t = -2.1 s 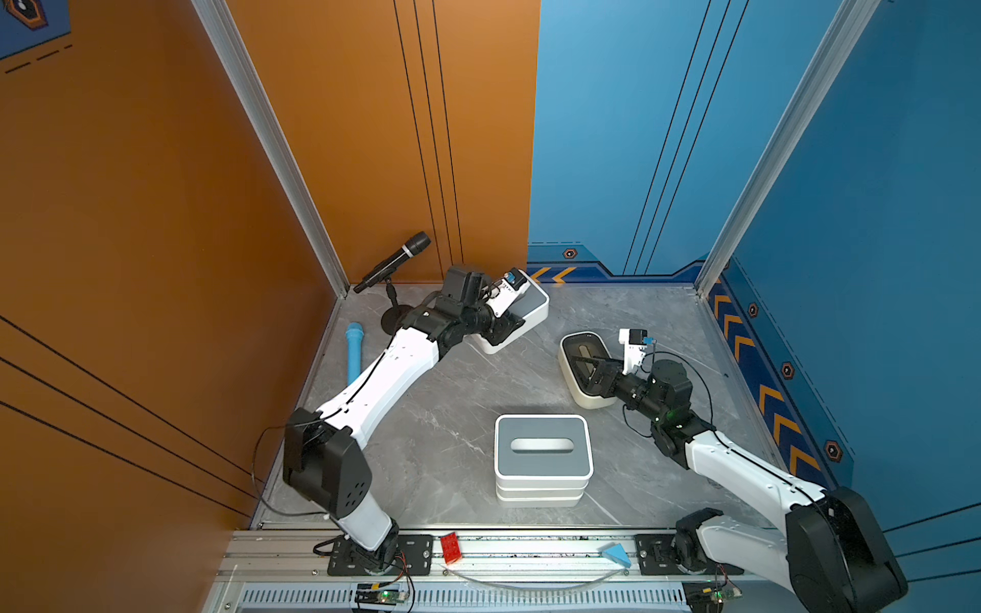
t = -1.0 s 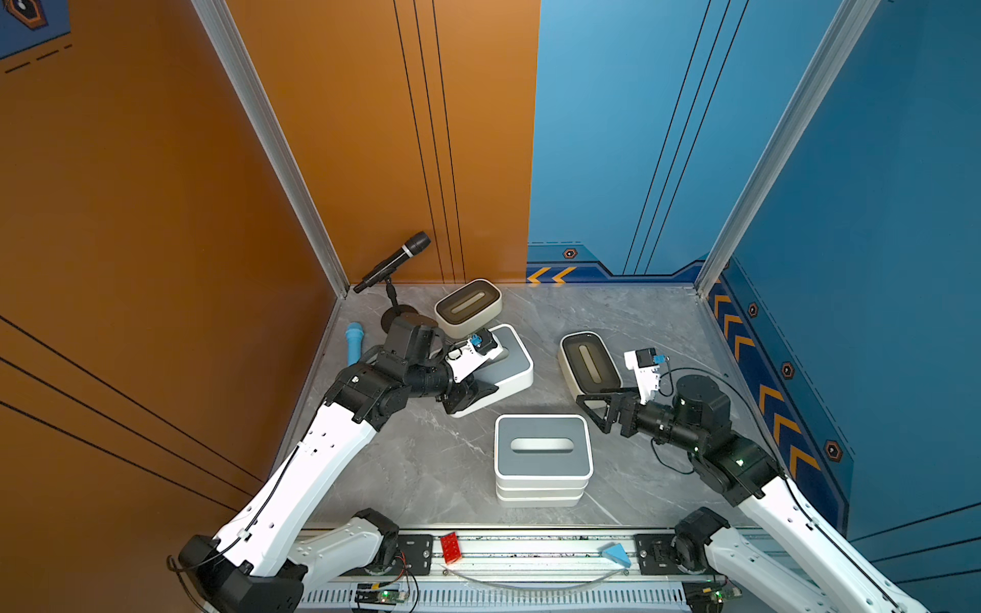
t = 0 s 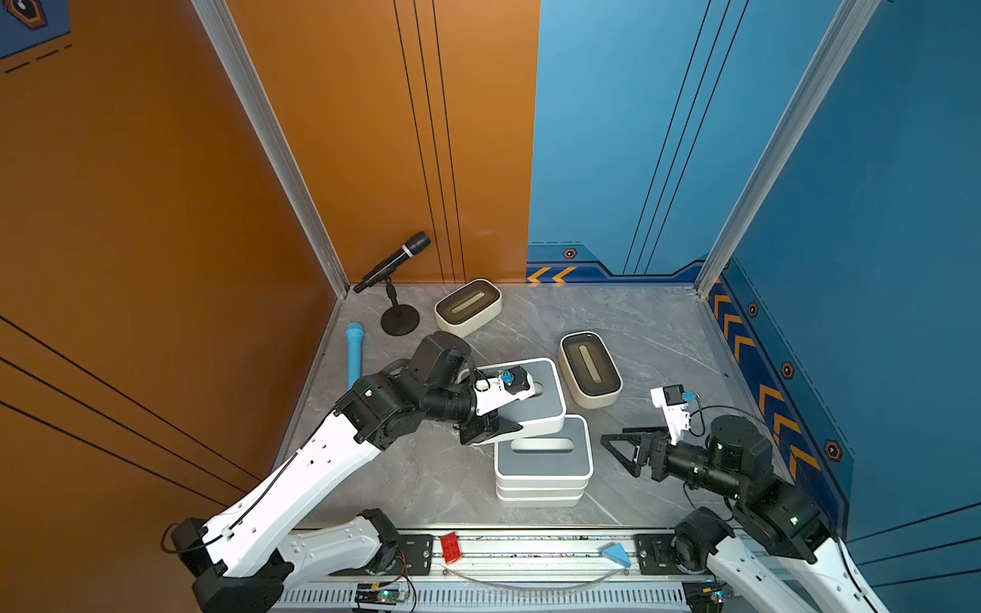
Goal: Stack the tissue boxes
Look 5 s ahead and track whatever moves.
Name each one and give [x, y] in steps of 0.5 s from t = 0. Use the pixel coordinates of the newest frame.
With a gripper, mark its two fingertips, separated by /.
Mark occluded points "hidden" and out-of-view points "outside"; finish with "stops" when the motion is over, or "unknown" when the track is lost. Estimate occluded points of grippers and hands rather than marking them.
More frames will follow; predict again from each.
white tissue box with grey lid: [518, 402] [532, 410] [540, 420] [543, 423] [545, 428] [547, 432] stops
robot's left gripper: [515, 402]/[520, 427] [529, 411]/[532, 438] [538, 422]/[540, 449] [542, 425]/[545, 452] [546, 431]/[548, 458] [548, 436]/[550, 463] stops
robot's right gripper: [602, 439]/[622, 433] [601, 451]/[619, 448] [607, 453]/[622, 451] [608, 455]/[623, 453] [610, 459]/[622, 457] [608, 461]/[620, 461] stops

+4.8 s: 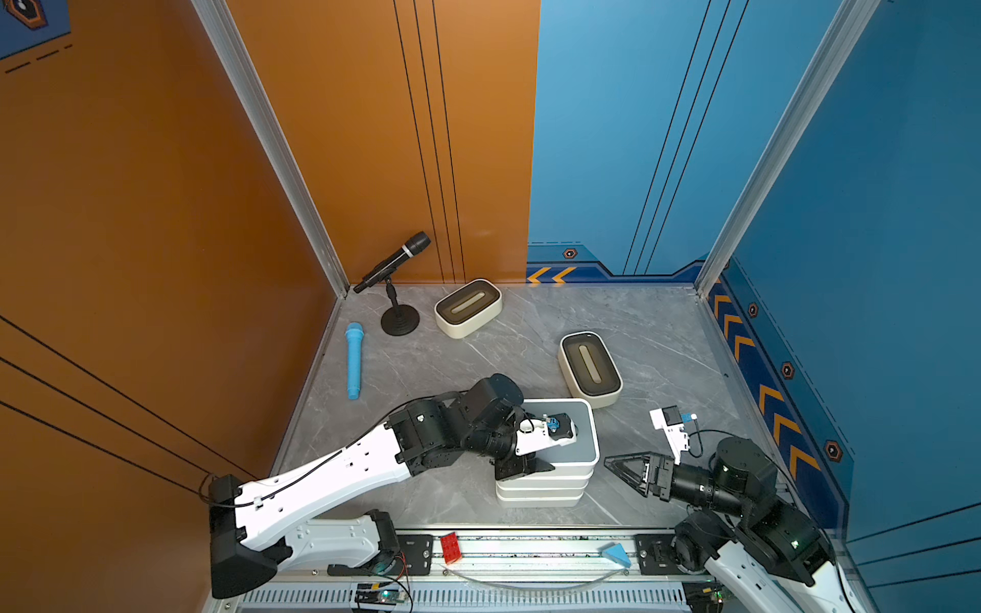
robot's left gripper: [549, 441]/[552, 467] [549, 441]/[552, 467] [550, 442]/[553, 468] [550, 442]/[553, 469] [551, 443]/[553, 470] [551, 443]/[553, 471] [551, 442]/[553, 471] [551, 441]/[553, 472] [550, 441]/[552, 472] [548, 427]/[549, 462] [462, 299]/[497, 322]
robot's right gripper: [605, 461]/[615, 462] [604, 461]/[615, 462] [604, 461]/[614, 462] [603, 459]/[613, 460] [603, 458]/[613, 459] [602, 457]/[613, 459] [601, 457]/[612, 458] [599, 455]/[610, 458] [594, 452]/[608, 456] [602, 423]/[617, 426] [621, 360]/[649, 373]

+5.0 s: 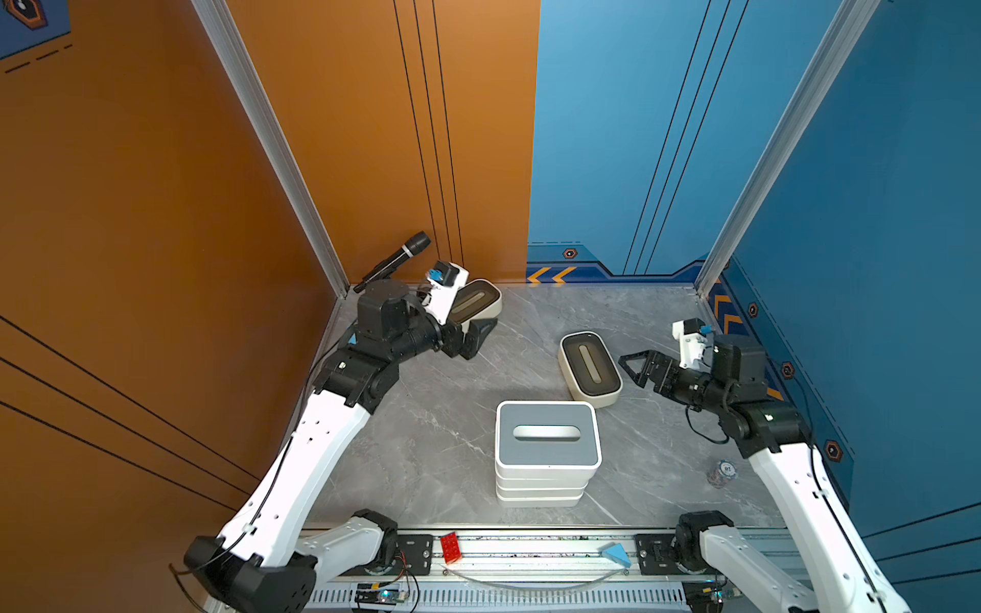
cream tissue box with brown lid: [589, 369] [589, 369] [589, 369] [590, 369] [596, 368] [618, 362] [624, 351] [606, 330] [577, 326] [563, 342] [552, 365]
robot's left gripper: [462, 299]/[497, 322] [467, 347]/[491, 336] [476, 362]/[499, 348] [477, 366]/[500, 352] [477, 366]/[500, 352] [478, 364]/[500, 350] [472, 344]/[494, 331] [465, 332]/[484, 321] [468, 331]/[487, 323] [450, 364]/[472, 355] [452, 400]/[470, 386]
robot's right gripper: [620, 360]/[649, 373] [589, 367]/[621, 367] [571, 365]/[596, 362] [569, 371]/[590, 366] [571, 371]/[589, 367] [600, 360]/[619, 360] [611, 360]/[629, 358] [591, 343]/[609, 333] [566, 340]/[580, 323] [560, 366]/[570, 345] [556, 390]/[562, 364]

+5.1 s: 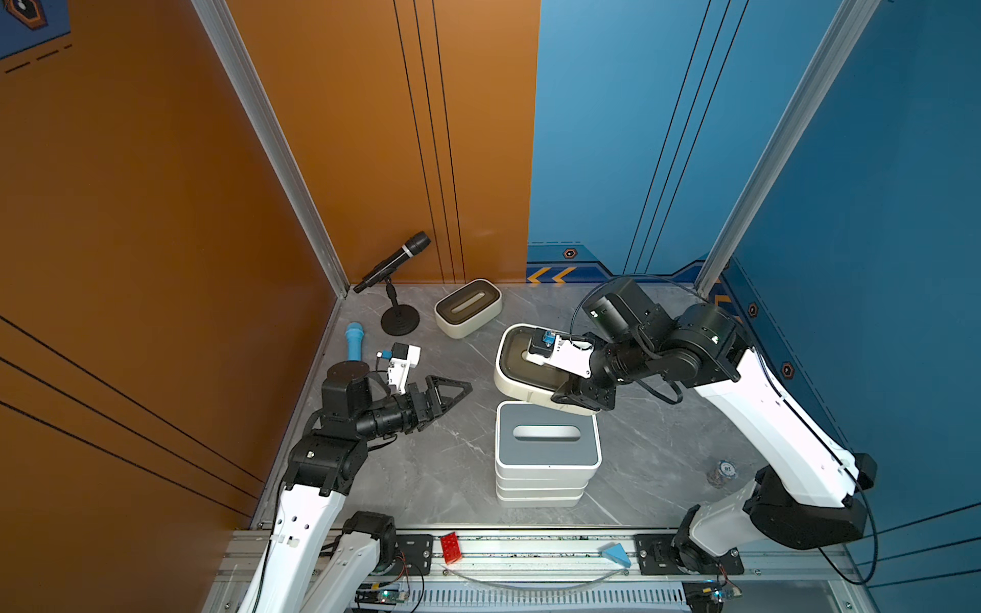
cream tissue box with brown lid: [550, 369] [553, 391] [553, 408] [552, 421] stops
robot's left gripper: [453, 401]/[470, 387] [458, 409]/[470, 397] [461, 415]/[472, 407] [461, 421]/[470, 416] [461, 422]/[471, 417] [464, 422]/[474, 419] [468, 423]/[478, 420] [471, 424]/[482, 421] stops
robot's right gripper: [555, 398]/[560, 372] [566, 423]/[567, 394] [568, 441]/[566, 410] [568, 454]/[563, 422] [567, 455]/[563, 423] stops

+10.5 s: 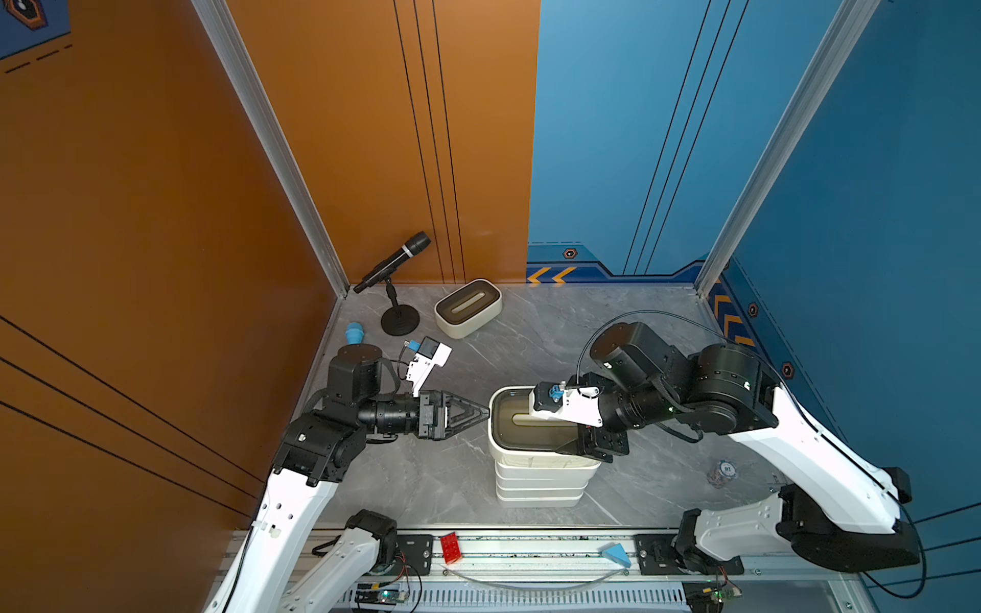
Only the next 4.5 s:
robot's left gripper: [474, 411]/[488, 413] [449, 383]/[474, 394] [431, 330]/[467, 339] [464, 292]/[483, 301] [468, 297]/[484, 306] [468, 303]/[483, 311] [466, 305]/[483, 314] [468, 308]/[481, 316] [467, 311]/[479, 318] [463, 295]/[478, 304]
robot's right gripper: [559, 451]/[557, 407] [560, 369]/[594, 331] [599, 318]/[637, 321] [582, 329]/[613, 341] [563, 334]/[593, 345] [564, 337]/[594, 348] [565, 337]/[594, 349] [564, 337]/[593, 350] [567, 339]/[596, 352] [588, 335]/[615, 350]

